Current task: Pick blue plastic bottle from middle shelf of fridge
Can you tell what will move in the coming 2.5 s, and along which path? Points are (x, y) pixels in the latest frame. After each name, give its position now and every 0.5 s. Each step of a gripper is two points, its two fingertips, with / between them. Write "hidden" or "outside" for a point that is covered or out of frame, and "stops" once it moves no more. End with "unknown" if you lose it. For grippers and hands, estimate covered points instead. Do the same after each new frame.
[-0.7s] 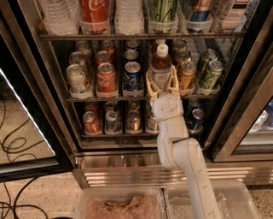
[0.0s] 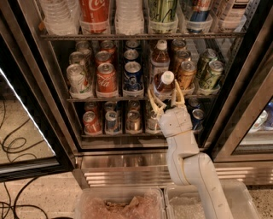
plastic tea bottle with white cap: (164, 86) (168, 99) (172, 112) (173, 120) (170, 121) (161, 139)
robot gripper: (149, 89)/(176, 81) (154, 104)/(182, 94) (159, 118)/(187, 107) (160, 129)/(187, 114) (156, 131)/(183, 114) (149, 151)/(174, 129)

